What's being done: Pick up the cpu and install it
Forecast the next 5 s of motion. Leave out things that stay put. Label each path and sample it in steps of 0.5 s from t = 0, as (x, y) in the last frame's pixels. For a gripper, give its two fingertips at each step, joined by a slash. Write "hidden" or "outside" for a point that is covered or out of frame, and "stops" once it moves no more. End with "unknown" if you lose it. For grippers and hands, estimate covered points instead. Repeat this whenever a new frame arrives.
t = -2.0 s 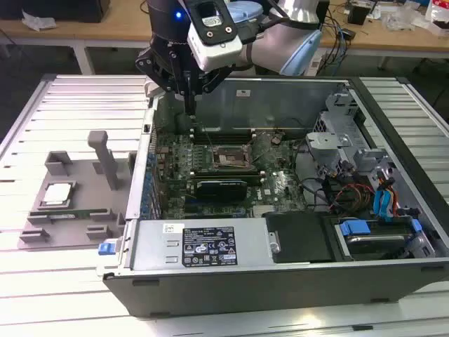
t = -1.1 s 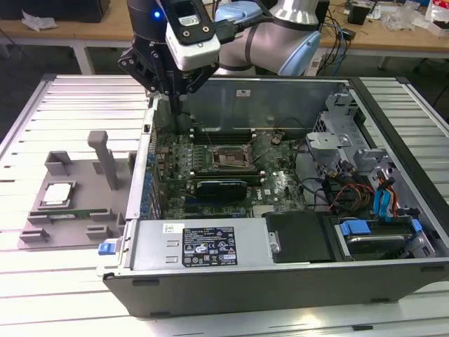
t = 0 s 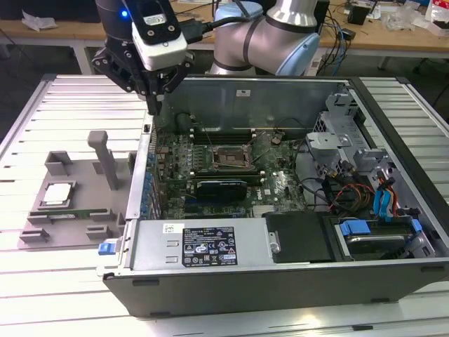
gripper: (160, 130)/(160, 130) (149, 131)/(149, 131) (135, 131)/(135, 131) (126, 131)/(126, 131) (120, 132)/(120, 132) (113, 132)/(112, 132) (104, 132)/(104, 132) (94, 132)/(94, 132) (86, 133)/(85, 133) (78, 133)/(77, 133) (69, 133)/(69, 133)

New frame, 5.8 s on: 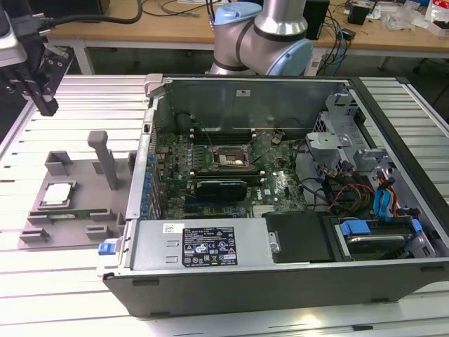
gripper: (58, 133)/(58, 133) (49, 134)/(49, 134) (43, 134)/(43, 134) (38, 134)/(38, 134) (29, 134)/(29, 134) (23, 134)/(23, 134) (17, 135)/(16, 135) (9, 135)/(9, 135) (2, 135)/(2, 135) outside outside

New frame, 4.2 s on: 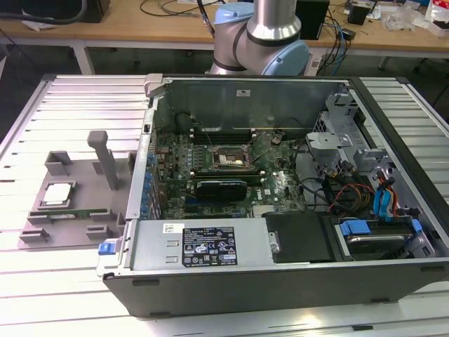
gripper: (0, 135)/outside outside outside outside (2, 135)/(2, 135) (16, 135)/(15, 135) (23, 135)/(23, 135) (25, 135)/(25, 135) (25, 135)/(25, 135) (26, 135)/(25, 135) (36, 135)/(14, 135)

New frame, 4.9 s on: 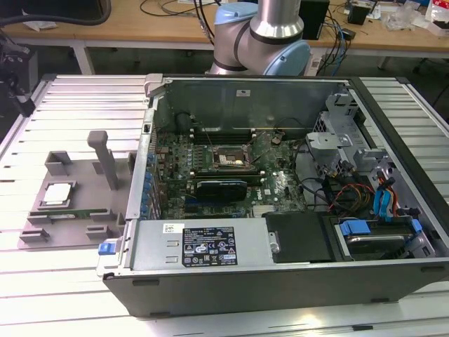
gripper: (35, 135)/(16, 135) (40, 138)/(5, 138) (39, 139)/(4, 140) (39, 139)/(4, 140) (40, 141)/(6, 141) (42, 144)/(8, 144) (44, 146)/(10, 147) (45, 148)/(11, 149) (47, 151)/(13, 151) (49, 153)/(16, 154) (49, 155)/(17, 156)

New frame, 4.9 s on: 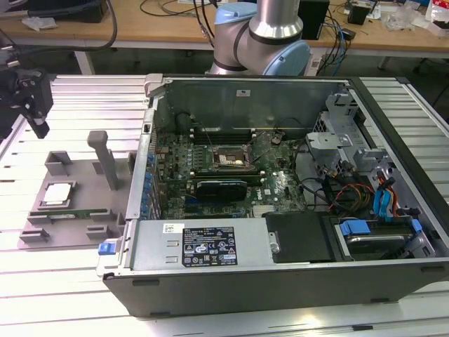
gripper: (49, 155)/(16, 155) (51, 157)/(18, 157) (52, 159)/(20, 159) (53, 161)/(21, 161) (54, 162)/(22, 163) (55, 163)/(23, 164) (56, 165)/(24, 165) (57, 166)/(25, 167) (58, 168)/(27, 169) stops

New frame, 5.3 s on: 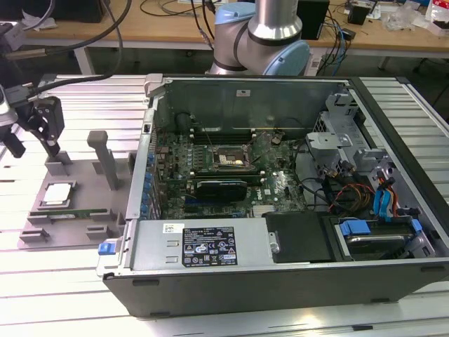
gripper: (60, 172)/(30, 173) (61, 173)/(31, 174) (62, 174)/(32, 175) (63, 176)/(33, 176) (63, 177)/(34, 178) (64, 178)/(34, 179) (68, 184)/(39, 185) (69, 185)/(40, 186) (70, 186)/(41, 187) stops

